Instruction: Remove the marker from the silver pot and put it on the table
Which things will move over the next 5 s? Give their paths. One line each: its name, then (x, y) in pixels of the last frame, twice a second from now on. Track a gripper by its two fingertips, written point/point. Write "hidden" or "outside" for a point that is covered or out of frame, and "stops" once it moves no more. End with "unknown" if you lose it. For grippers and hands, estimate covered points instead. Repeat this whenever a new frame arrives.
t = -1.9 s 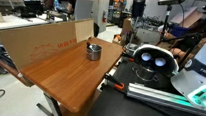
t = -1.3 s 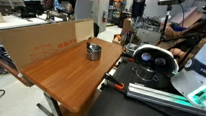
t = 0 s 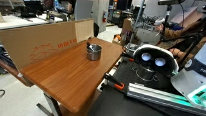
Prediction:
gripper: (127, 8)/(122, 9) (117, 6)/(109, 7) (105, 6)/(94, 7) (97, 11)/(85, 12) (93, 16)/(81, 18) (92, 26)/(81, 29) (91, 29)/(81, 33) (94, 34)/(85, 39) (95, 35)/(88, 40) (94, 36)/(87, 42) (91, 37)/(84, 43)

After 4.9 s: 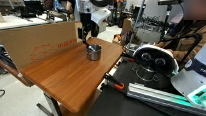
black and white marker: (92, 50) (92, 50) (92, 50) (92, 50) (92, 50) (91, 48) (92, 41) (97, 33) (100, 26) (102, 21) (102, 24)
gripper: (92, 36)/(85, 43) (90, 38)/(83, 45) (92, 41)/(85, 47) (88, 44)/(85, 47) (87, 45)/(86, 47) (85, 44)/(83, 46) (87, 34)/(85, 35) (93, 25)/(91, 25) (98, 18)/(96, 18) (99, 16)/(97, 17) (97, 19)/(95, 19)

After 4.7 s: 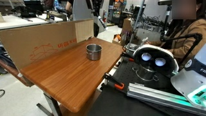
black and white marker: (101, 21) (102, 25) (102, 30) (102, 34) (104, 38) (105, 39) (105, 41) (104, 42) stops
gripper: (98, 16)/(96, 17) (98, 21)/(96, 22) (99, 26)/(97, 26) (100, 31)/(98, 31) (101, 35)/(99, 35) (101, 36)/(99, 37) (103, 35)/(101, 36) (104, 34)/(98, 36) (103, 33)/(95, 35) (101, 32)/(93, 34) (99, 24)/(90, 25)

